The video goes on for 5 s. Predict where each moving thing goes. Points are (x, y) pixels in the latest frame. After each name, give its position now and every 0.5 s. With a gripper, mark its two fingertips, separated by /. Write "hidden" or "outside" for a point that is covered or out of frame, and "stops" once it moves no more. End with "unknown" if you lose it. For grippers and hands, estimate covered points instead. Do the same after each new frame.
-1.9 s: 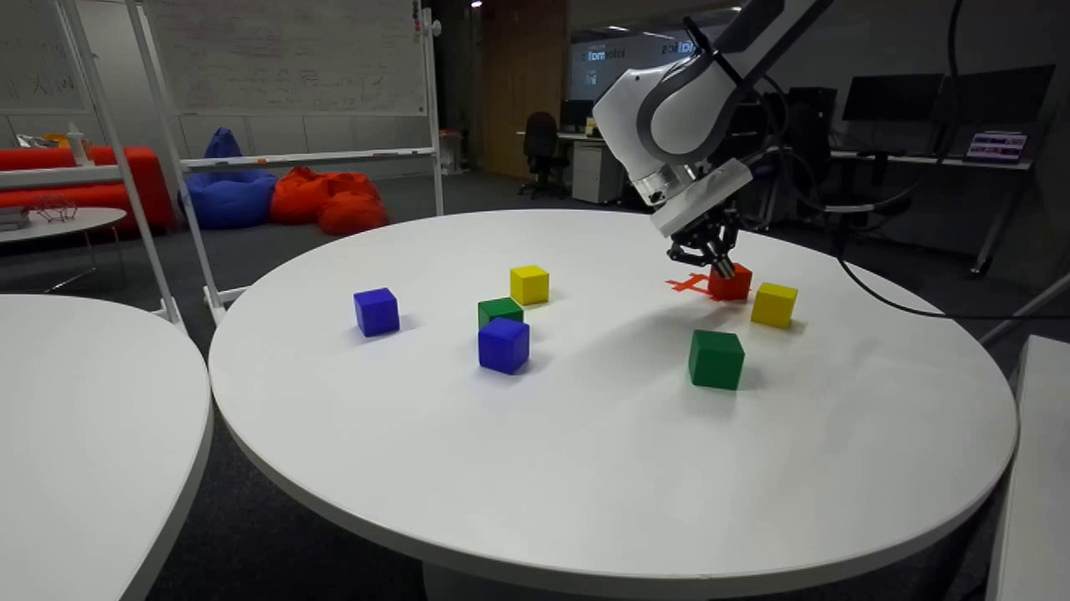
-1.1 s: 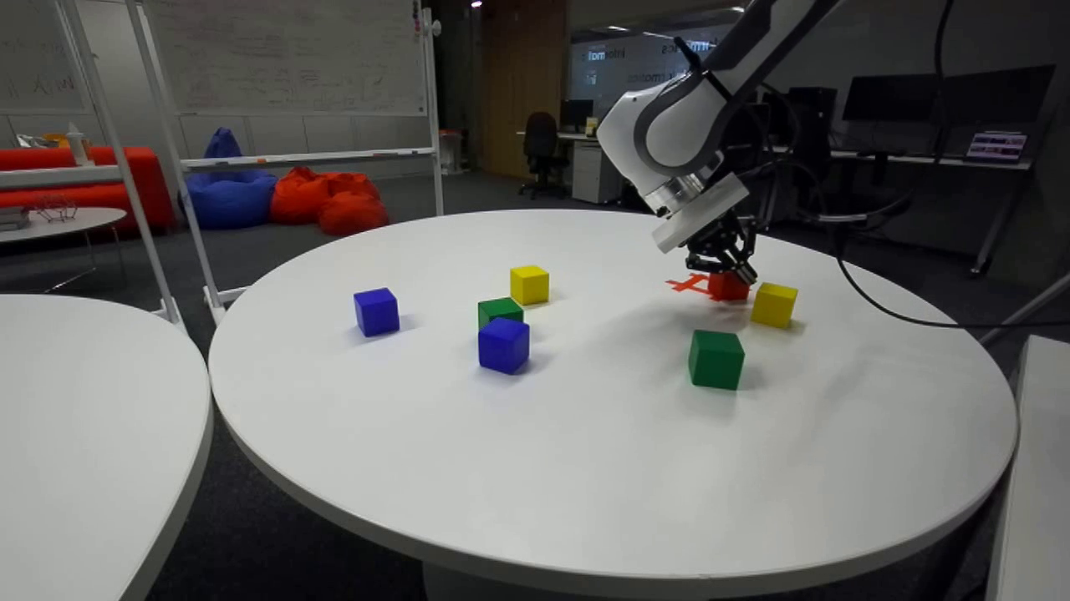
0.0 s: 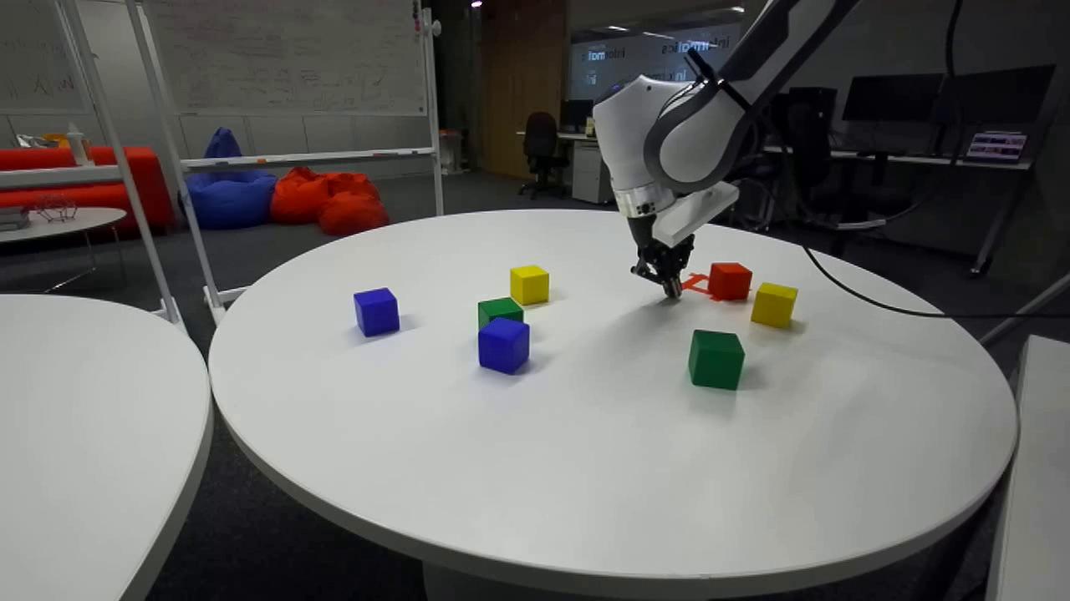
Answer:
gripper: (675, 295)/(674, 295) (671, 295)/(671, 295) (638, 292)/(638, 293) (621, 291)/(621, 292) (620, 291)/(620, 292) (618, 275)/(618, 275) (656, 221)/(656, 221) (674, 214)/(674, 214) (662, 216)/(662, 216) (655, 215)/(655, 215) (665, 228)/(665, 228)

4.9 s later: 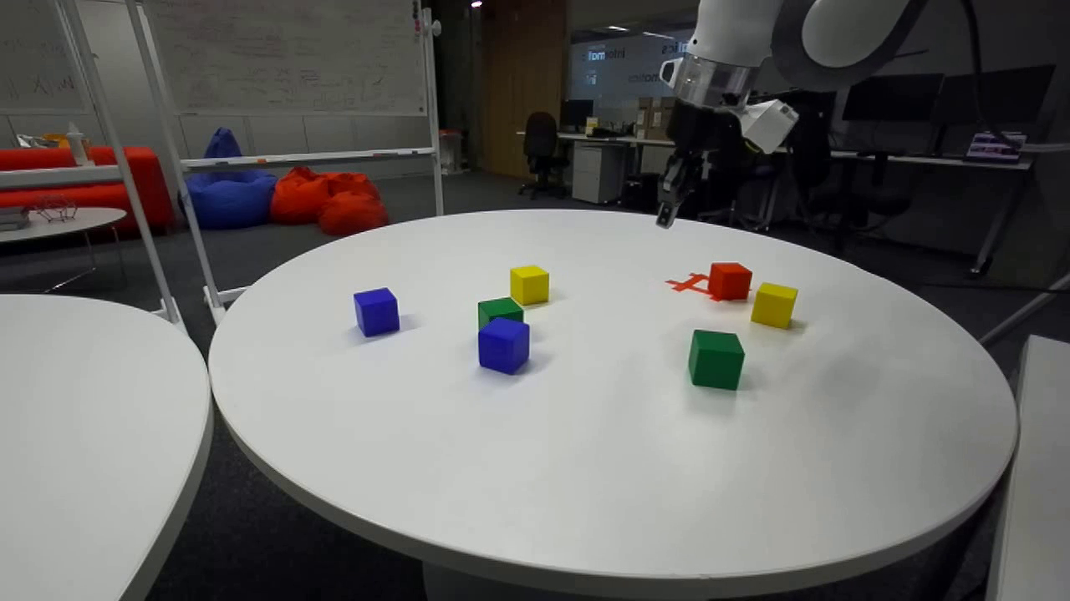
gripper: (661, 225)/(661, 225) (692, 247)/(691, 247) (714, 254)/(714, 254) (726, 260)/(726, 260) (727, 260)/(726, 260) (745, 268)/(745, 268) (790, 279)/(789, 281) (789, 280)/(789, 281) (776, 287)/(776, 287) (766, 287)/(765, 287) (752, 282)/(752, 282)

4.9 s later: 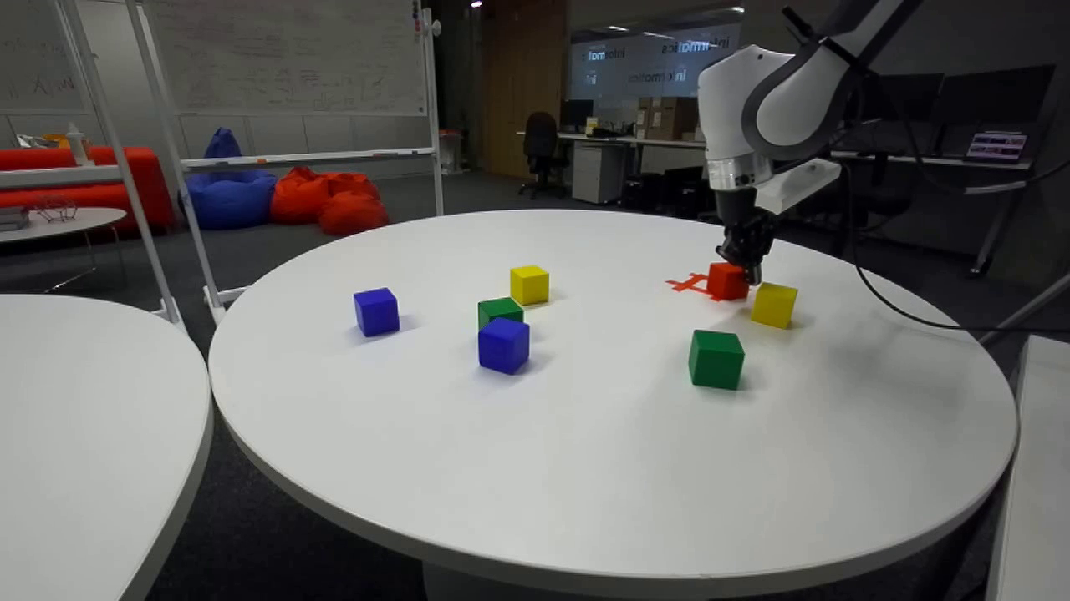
gripper: (754, 283)/(753, 283) (747, 279)/(747, 279) (739, 274)/(739, 274) (739, 273)/(738, 273) (739, 272)/(738, 272) (739, 272)/(738, 272) (739, 272)/(738, 272) (741, 270)/(735, 274) (749, 249)/(727, 268) (765, 207)/(735, 234) (780, 171)/(750, 202)

